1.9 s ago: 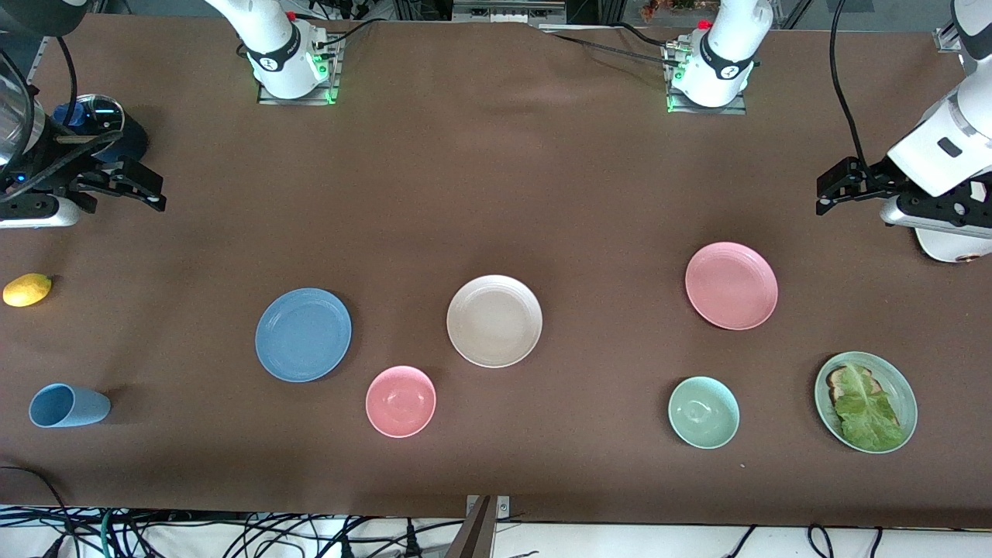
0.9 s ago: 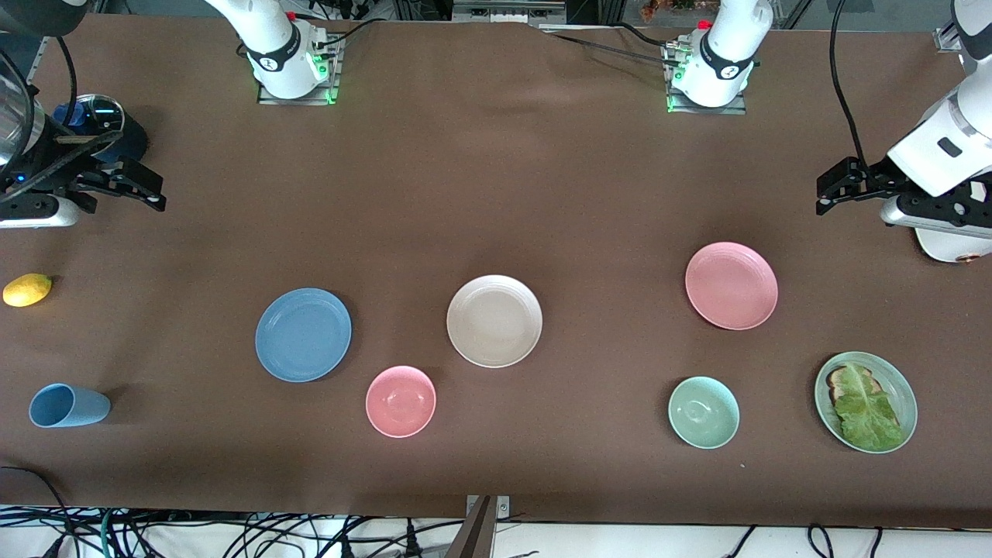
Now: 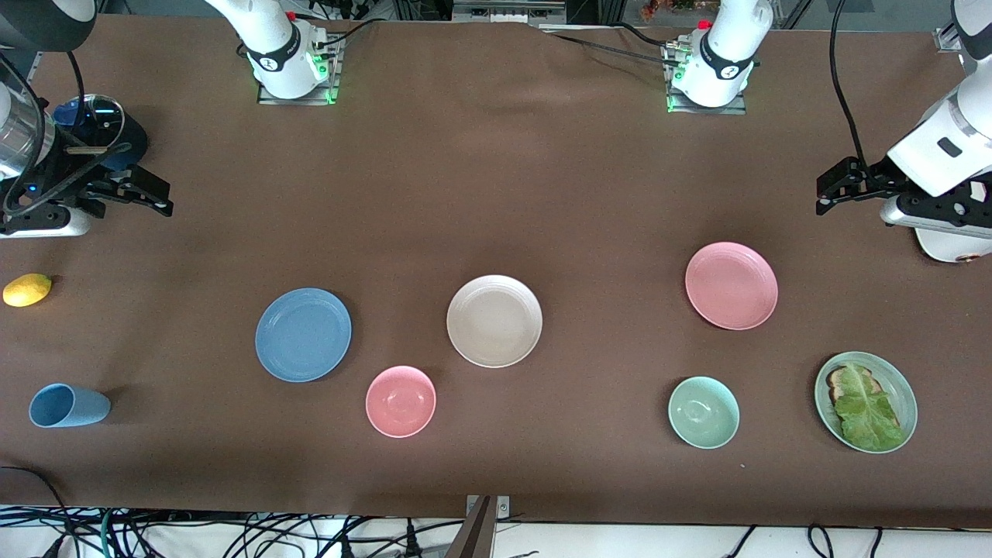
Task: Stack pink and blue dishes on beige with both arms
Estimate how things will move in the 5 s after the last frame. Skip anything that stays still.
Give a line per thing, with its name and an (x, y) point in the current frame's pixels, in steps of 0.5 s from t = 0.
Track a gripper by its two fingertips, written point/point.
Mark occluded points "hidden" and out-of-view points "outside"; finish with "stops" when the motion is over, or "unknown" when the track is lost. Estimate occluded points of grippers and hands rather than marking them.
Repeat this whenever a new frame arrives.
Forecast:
robot's left gripper: (820, 209)/(884, 219) (820, 209)/(884, 219) (820, 209)/(884, 219) (820, 209)/(884, 219) (819, 207)/(883, 217) (815, 211)/(876, 221) (812, 234)/(868, 240) (790, 268)/(837, 272) (768, 273)/(809, 277) (760, 265)/(799, 268) (758, 269)/(780, 270)
robot's right gripper: (105, 212)/(167, 211) (103, 211)/(166, 210) (109, 208)/(171, 205) (111, 206)/(173, 204) (107, 206)/(168, 205) (106, 206)/(167, 205) (107, 208)/(168, 207) (105, 216)/(167, 215) (105, 216)/(166, 215) (136, 252)/(192, 252) (187, 314)/(236, 313)

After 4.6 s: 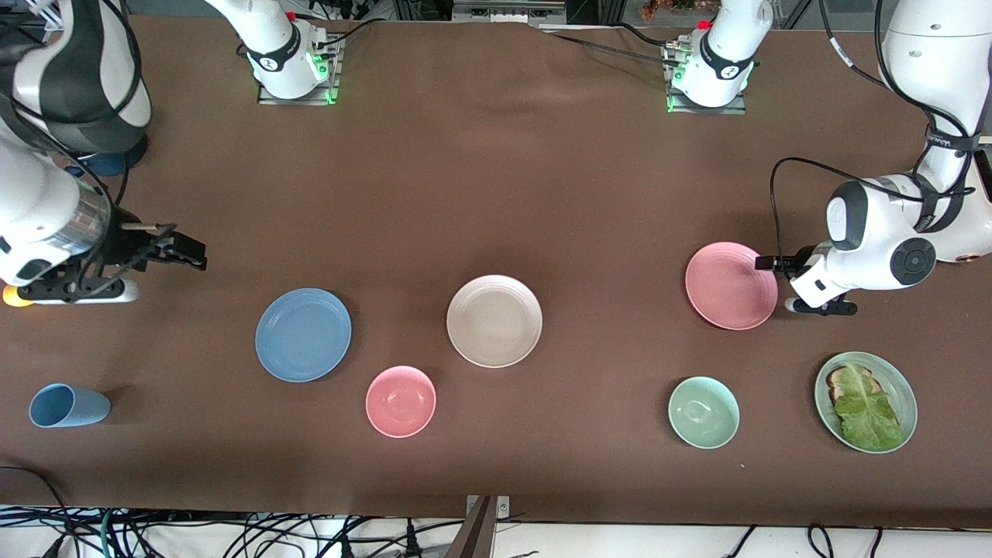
pink plate: (732, 285) (736, 280) (731, 277) (699, 282) (635, 287) (580, 295) (540, 306) (500, 317) stops
robot's left gripper: (758, 265)/(796, 268) (760, 270)/(776, 271) (770, 274)/(775, 274) (750, 279)/(753, 279) (680, 277)/(683, 276) (592, 281)/(594, 280) (543, 296)/(545, 296) (537, 302)/(553, 298) (553, 319)/(592, 307) (630, 321)/(671, 310) (711, 315)/(753, 309)
robot's right gripper: (147, 267)/(202, 266) (195, 320)/(243, 319) (218, 336)/(261, 337) (226, 336)/(265, 336) (235, 334)/(266, 334) (245, 334)/(260, 334) (251, 335)/(254, 335) (251, 335)/(254, 335) (250, 336)/(252, 336) (224, 335)/(227, 335) (249, 329)/(251, 329)

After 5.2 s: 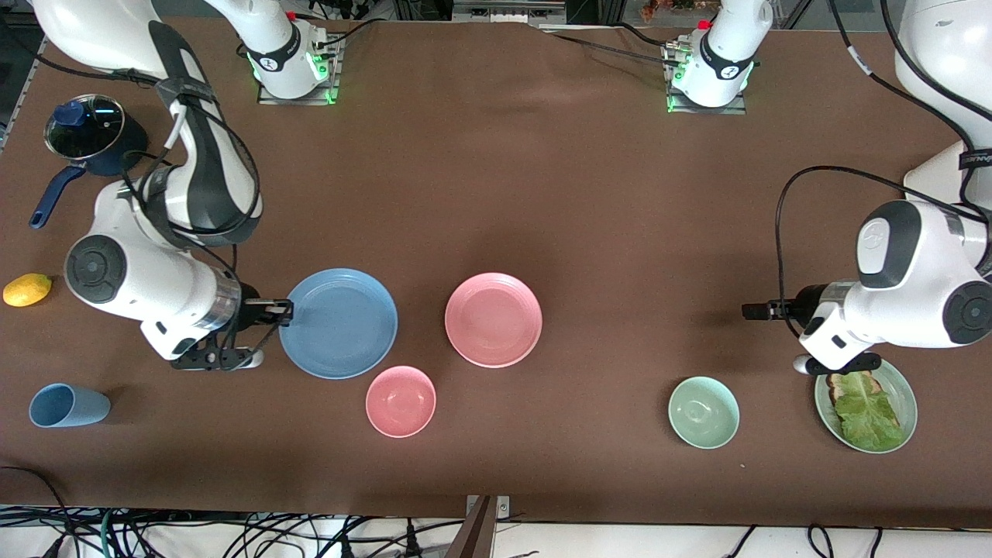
blue plate: (338, 322) (435, 315) (487, 312) (493, 315) stops
robot's left gripper: (745, 309)/(788, 306) (785, 297)/(832, 296) (803, 273)/(856, 274) (810, 242)/(866, 243) (820, 223)/(878, 224) (809, 206)/(869, 209) (808, 206)/(869, 209) (812, 208)/(873, 210) (814, 215)/(875, 217) stops
robot's right gripper: (280, 321)/(283, 321) (397, 304)/(399, 305) (436, 299)/(438, 300) (444, 303)/(447, 304) (449, 304)/(451, 304) (437, 302)/(463, 307) (387, 313)/(424, 323) (316, 317)/(365, 327) (284, 296)/(336, 305) (289, 292)/(341, 300) (291, 291)/(343, 299)

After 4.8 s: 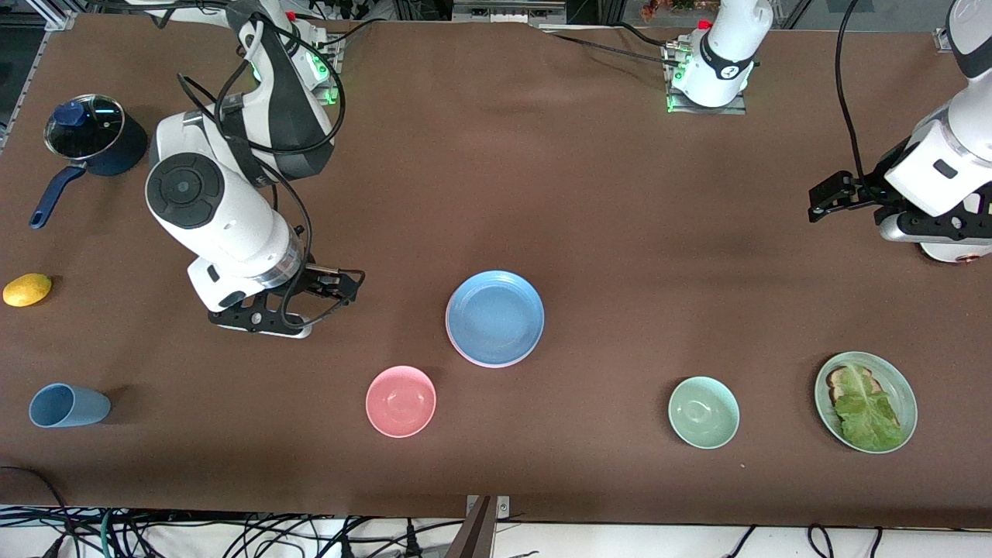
robot's right gripper: (291, 291)/(343, 299) (291, 291)/(343, 299) (291, 291)/(343, 299) (293, 290)/(345, 298) (294, 290)/(346, 298) (304, 287)/(356, 293) (299, 288)/(352, 295) (280, 295)/(332, 302) (277, 296)/(329, 303) (250, 297)/(302, 303) (196, 267)/(251, 272)

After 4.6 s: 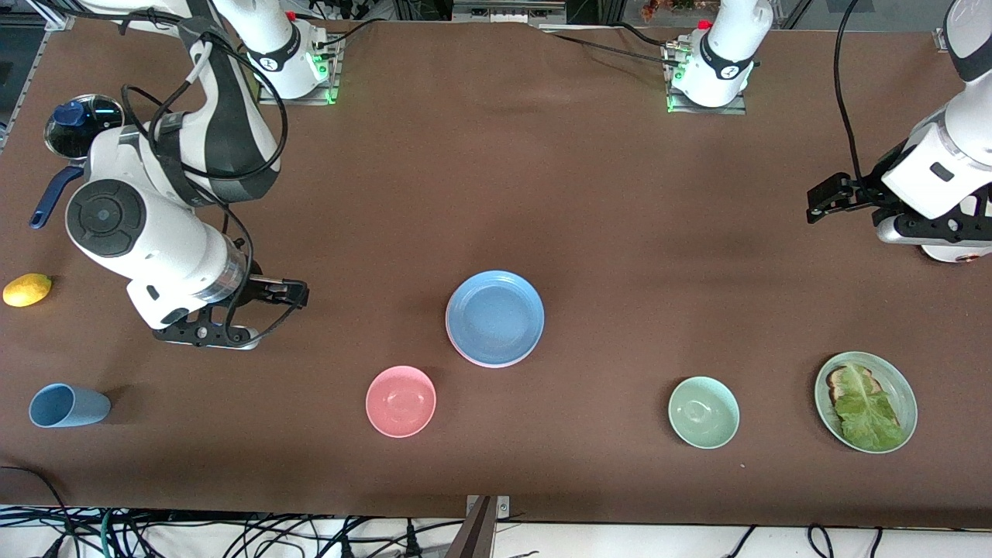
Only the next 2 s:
robot's right gripper: (244, 297)/(296, 303) (175, 253)/(231, 257) (144, 235)/(202, 239) (123, 218)/(182, 220) (132, 187)/(193, 186)

